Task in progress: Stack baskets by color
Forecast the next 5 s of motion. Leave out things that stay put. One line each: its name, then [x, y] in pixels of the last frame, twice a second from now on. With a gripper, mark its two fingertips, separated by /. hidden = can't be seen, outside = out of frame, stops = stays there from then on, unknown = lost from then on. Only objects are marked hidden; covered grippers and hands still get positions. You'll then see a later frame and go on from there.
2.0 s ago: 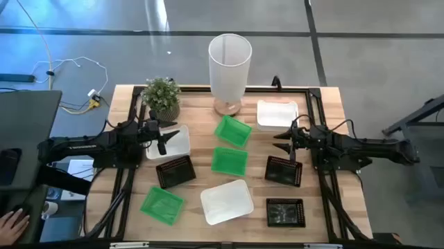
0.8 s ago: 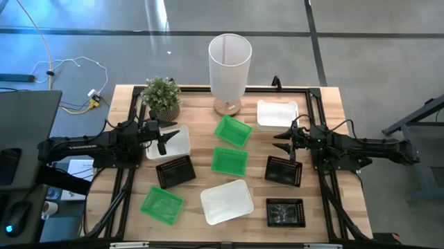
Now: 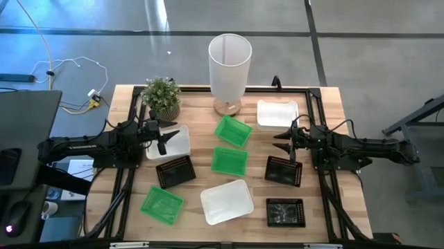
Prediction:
robot's right gripper: [273, 144]/[273, 138] [273, 144]/[273, 138] [273, 144]/[273, 138] [273, 144]/[273, 138] [272, 142]/[273, 137] [274, 134]/[274, 128] [270, 128]/[269, 122] [255, 146]/[253, 139] [244, 170]/[241, 162] [229, 186]/[227, 178] [225, 190]/[222, 183]

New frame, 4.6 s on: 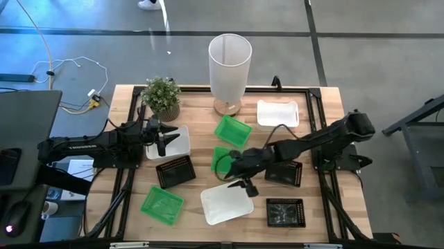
white plastic basket: [227, 202] [227, 202] [227, 202] [227, 202] [229, 203] [234, 202] [245, 176] [259, 138] [278, 112] [279, 107] [279, 101]
robot's right gripper: [228, 188]/[225, 181] [225, 189]/[222, 182] [227, 190]/[224, 183] [228, 190]/[226, 184] [230, 188]/[230, 188] [232, 183]/[232, 183] [246, 155]/[246, 155] [267, 117]/[267, 117] [294, 94]/[294, 94] [296, 86]/[296, 86] [289, 88]/[289, 88]

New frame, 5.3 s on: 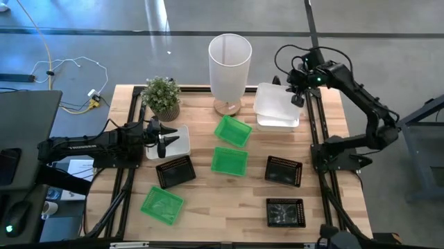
white plastic basket: [278, 102] [280, 105] [280, 106] [279, 107] [273, 105] [268, 104] [268, 105] [267, 105] [266, 107] stops
white plastic basket: [277, 116] [277, 116] [277, 116] [277, 116] [272, 114] [268, 112] stops
robot's right gripper: [285, 91]/[285, 91] [286, 93]/[286, 93] [287, 93]/[287, 93] [286, 95]/[286, 95] [280, 95]/[280, 95] [278, 93]/[278, 93] [276, 94]/[276, 94] [273, 93]/[273, 93] [273, 96]/[273, 96] stops

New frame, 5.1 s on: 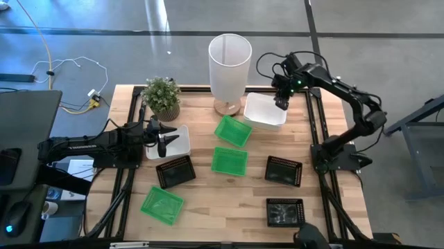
robot's left gripper: [177, 130]/[179, 136] [177, 129]/[179, 136] [177, 125]/[178, 133] [175, 130]/[176, 138] [175, 149]/[175, 158] [175, 171]/[175, 180] [177, 178]/[178, 187] [178, 179]/[179, 188] [174, 182]/[175, 190] [175, 184]/[175, 186] [175, 184]/[175, 184]
robot's right gripper: [273, 100]/[275, 97] [268, 115]/[269, 112] [264, 126]/[265, 123] [262, 134]/[263, 131] [261, 137]/[263, 133] [261, 137]/[263, 133] [261, 137]/[263, 133] [261, 137]/[262, 134] [261, 137]/[262, 133] [258, 142]/[259, 138] [253, 150]/[254, 146]

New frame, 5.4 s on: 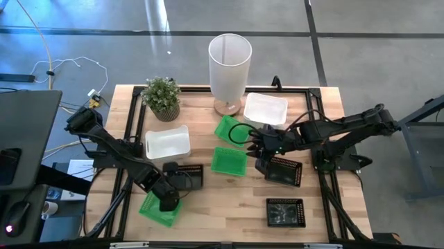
black plastic basket: [185, 178] [195, 175] [203, 165] [203, 146] [200, 128] [200, 123] [200, 118] [199, 118] [200, 120] [203, 123] [210, 129]
robot's left gripper: [181, 190]/[181, 190] [189, 191]/[189, 191] [196, 175]/[196, 175] [197, 154]/[197, 154] [195, 135]/[195, 135] [194, 127]/[194, 127] [194, 126]/[194, 126] [194, 126]/[194, 126] [196, 132]/[196, 135] [199, 130]/[198, 139] [199, 139]/[198, 148]
robot's right gripper: [247, 154]/[248, 151] [241, 155]/[242, 151] [239, 150]/[240, 145] [238, 138]/[241, 131] [234, 121]/[240, 115] [221, 119]/[227, 114] [212, 117]/[218, 113] [213, 117]/[214, 116] [214, 116]/[214, 116] [219, 114]/[219, 114] [222, 119]/[222, 119]

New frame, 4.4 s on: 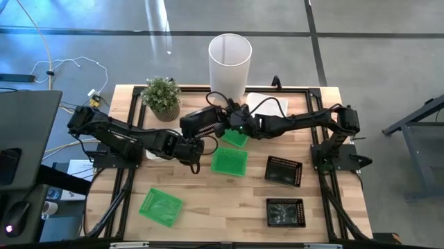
black plastic basket: [202, 122] [209, 128] [221, 136] [235, 145] [253, 146] [267, 148] [276, 143] [282, 142] [283, 154] [284, 165] [284, 166]
robot's left gripper: [199, 131]/[198, 139] [199, 137]/[198, 146] [195, 146]/[194, 156] [193, 148]/[192, 157] [192, 148]/[192, 157] [192, 147]/[192, 157] [192, 147]/[192, 157] [192, 147]/[192, 157] [192, 147]/[191, 157] [191, 152]/[190, 161] [188, 153]/[187, 162]
robot's right gripper: [218, 114]/[218, 114] [222, 118]/[222, 118] [227, 129]/[227, 129] [247, 135]/[247, 135] [269, 136]/[269, 136] [285, 139]/[285, 139] [291, 136]/[291, 136] [298, 135]/[298, 135] [296, 154]/[296, 154] [297, 164]/[297, 164] [302, 165]/[302, 165]

